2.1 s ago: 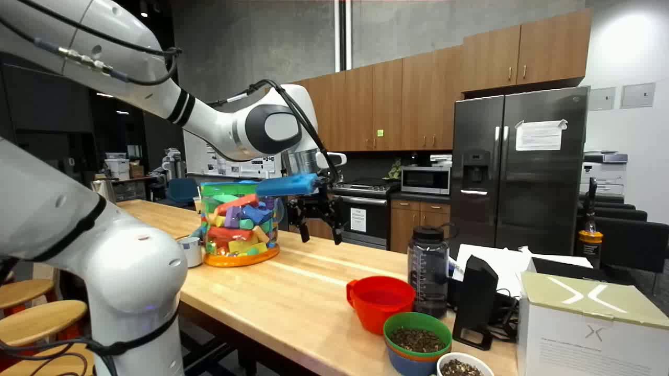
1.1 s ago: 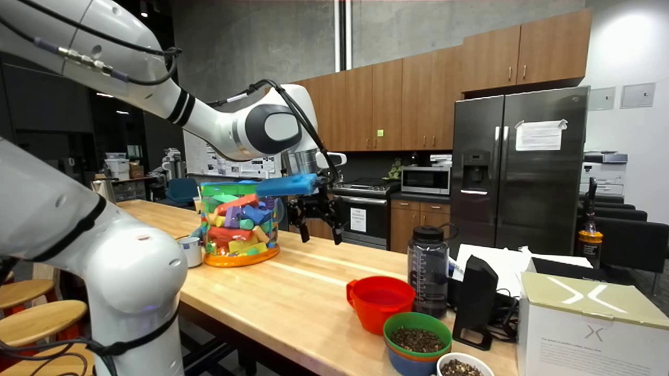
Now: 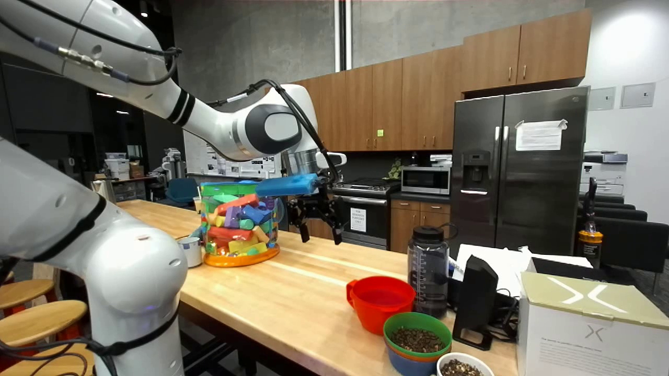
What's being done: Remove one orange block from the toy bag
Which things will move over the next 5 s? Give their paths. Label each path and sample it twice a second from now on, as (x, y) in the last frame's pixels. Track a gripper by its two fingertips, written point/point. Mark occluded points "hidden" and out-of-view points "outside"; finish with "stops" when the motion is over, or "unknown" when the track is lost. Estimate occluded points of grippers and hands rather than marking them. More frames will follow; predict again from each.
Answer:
gripper: (338, 244)/(308, 243) (338, 244)/(308, 243) (338, 244)/(308, 243) (338, 244)/(308, 243) (338, 244)/(308, 243) (345, 228)/(315, 228) (349, 161)/(320, 164) (325, 131)/(297, 130) (291, 132)/(265, 127) (262, 139)/(237, 132) (236, 149)/(211, 141)

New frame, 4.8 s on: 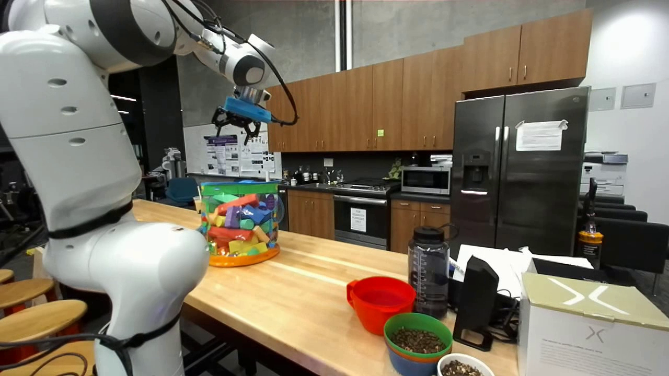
gripper: (244, 145)/(219, 138) (236, 149)/(211, 142) (236, 149)/(211, 142) (242, 151)/(217, 145) (227, 163)/(204, 158) (216, 178)/(194, 174) (232, 177)/(212, 177) (234, 178)/(216, 180) (232, 185)/(216, 191) (245, 188)/(231, 195) (251, 185)/(238, 192)

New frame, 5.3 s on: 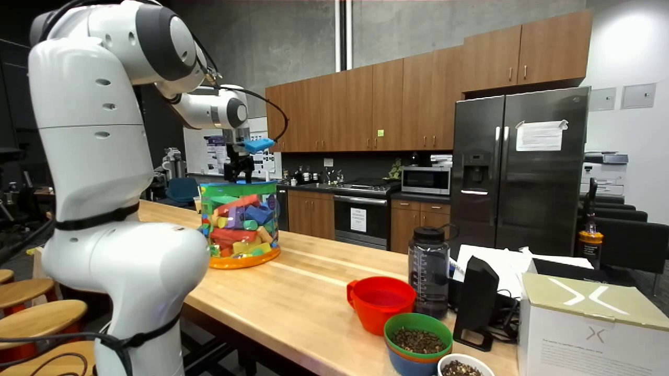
orange rectangular block: (236, 205) (236, 205) (235, 205) (234, 205) (235, 206) (235, 207) (237, 207) (240, 206) (243, 204) (246, 197) (246, 184)
gripper: (248, 184)/(236, 191) (235, 185)/(222, 192) (230, 190)/(216, 194) (220, 197)/(207, 197) (217, 203)/(204, 204) (222, 205)/(211, 207) (241, 206)/(230, 209) (248, 206)/(238, 209) (249, 206)/(244, 207) (252, 198)/(246, 200) (250, 188)/(244, 190)

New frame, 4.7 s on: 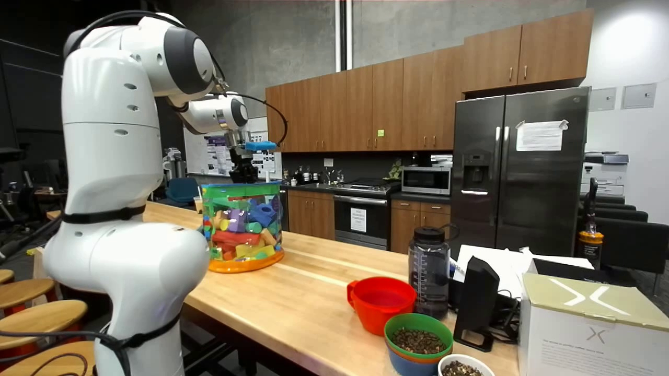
orange rectangular block: (246, 193) (247, 180) (256, 168) (273, 162) (280, 164) (282, 170) (264, 207) (233, 247) (228, 258) (236, 257) (242, 260)
gripper: (252, 195)/(246, 197) (252, 183)/(246, 185) (261, 171)/(254, 173) (277, 163)/(270, 165) (292, 161)/(284, 164) (295, 169)/(284, 171) (272, 210)/(258, 211) (229, 259)/(214, 258) (244, 255)/(230, 257) (247, 256)/(235, 260) (233, 266)/(221, 271)

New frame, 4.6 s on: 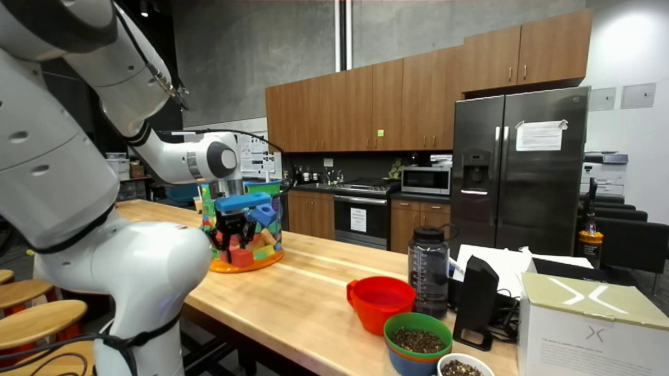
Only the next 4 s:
orange rectangular block: (237, 257) (243, 261) (248, 264) (254, 269) (255, 272) (245, 278) (239, 284) (233, 289) (228, 294)
gripper: (244, 258)/(231, 262) (233, 267)/(221, 272) (251, 268)/(240, 273) (261, 269)/(249, 274) (264, 273)/(252, 278) (251, 279)/(239, 284) (236, 285)/(219, 290) (241, 281)/(209, 288) (255, 261)/(224, 267)

